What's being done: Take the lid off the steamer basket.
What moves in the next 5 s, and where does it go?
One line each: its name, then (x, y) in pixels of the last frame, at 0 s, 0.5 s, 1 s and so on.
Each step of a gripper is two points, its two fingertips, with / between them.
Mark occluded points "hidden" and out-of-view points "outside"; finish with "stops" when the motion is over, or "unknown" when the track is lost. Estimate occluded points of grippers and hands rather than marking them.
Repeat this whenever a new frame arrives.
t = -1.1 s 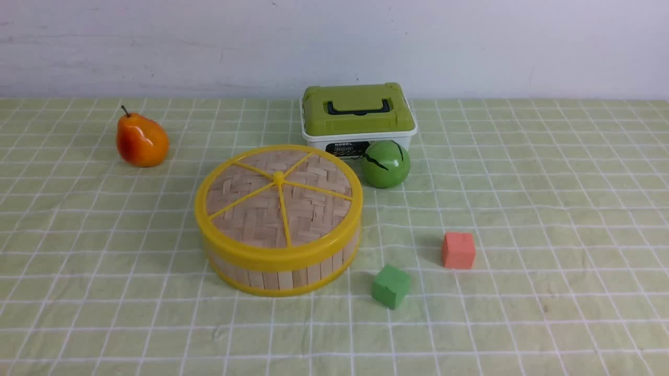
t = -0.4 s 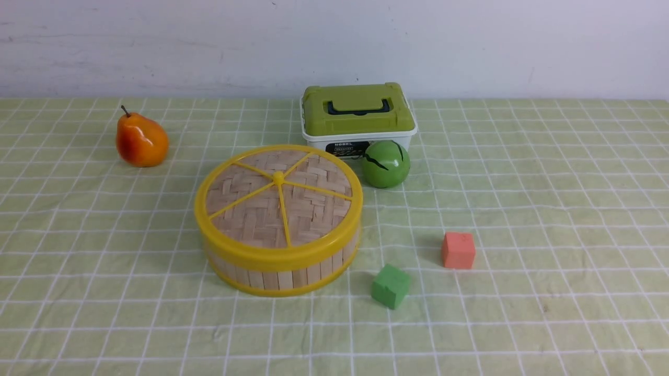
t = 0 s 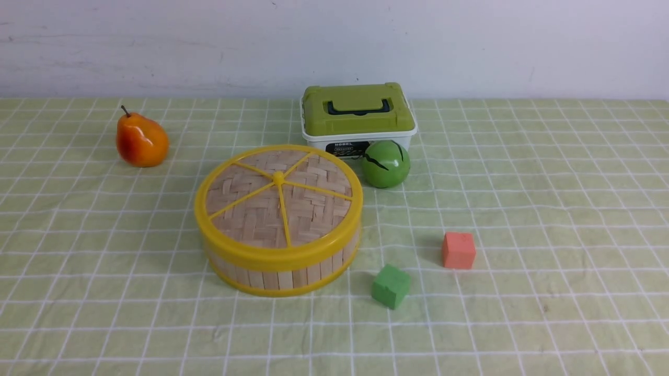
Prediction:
yellow-rimmed woven steamer lid: (279, 202) (279, 202) (279, 202) (279, 202) (279, 202) (279, 202) (279, 202) (279, 202) (279, 202) (224, 158) (84, 78)
robot's left gripper: outside (14, 370)/(17, 370) outside outside (94, 97)/(97, 96) (191, 131)/(191, 131) (276, 143)/(278, 143) (263, 161)/(285, 165) (272, 176)/(283, 179) (265, 130)/(274, 132) (38, 49)/(51, 49)

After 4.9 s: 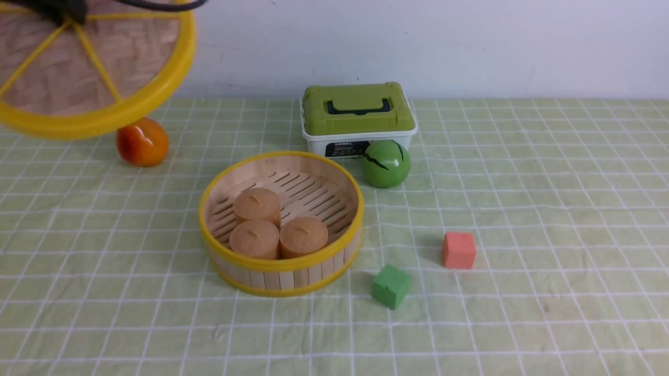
yellow-rimmed woven steamer lid: (82, 49) (98, 229) (112, 248) stops
robot's left gripper: (56, 15)/(70, 16) (88, 207)/(98, 205) (103, 223)/(115, 221) outside/(13, 22) outside (9, 349)/(9, 349) outside outside stops

